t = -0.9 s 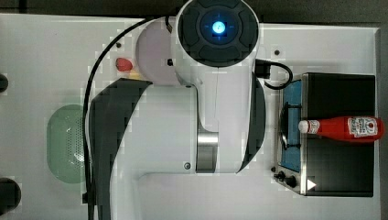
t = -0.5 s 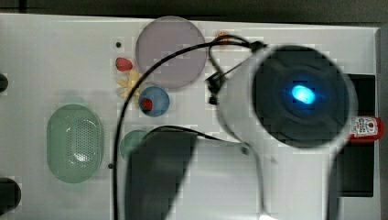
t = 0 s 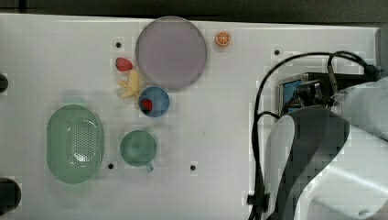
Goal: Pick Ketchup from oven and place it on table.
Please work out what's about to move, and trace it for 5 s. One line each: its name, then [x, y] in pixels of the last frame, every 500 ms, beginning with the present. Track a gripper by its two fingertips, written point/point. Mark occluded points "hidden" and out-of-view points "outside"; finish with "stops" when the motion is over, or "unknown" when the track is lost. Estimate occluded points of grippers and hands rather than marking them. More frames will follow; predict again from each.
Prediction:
red ketchup bottle: hidden [344, 129] [344, 129] [343, 129] [340, 129] [336, 111] [281, 82] hidden hidden [203, 124] hidden
gripper: [311, 141]/[296, 102] [364, 143]/[360, 104] [386, 154]/outside [365, 149]/[369, 118] [361, 141]/[363, 118] [367, 130]/[367, 103] [303, 84]/[294, 54] [211, 97]/[196, 77] [208, 113]/[196, 97] [217, 127]/[205, 112] [217, 123]/[202, 102]

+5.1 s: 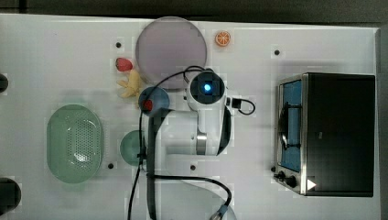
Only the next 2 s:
gripper: [213, 119]/[196, 99] [230, 94]/[210, 64] [245, 75]/[220, 37] [222, 83]/[196, 49] [224, 85]/[199, 50]

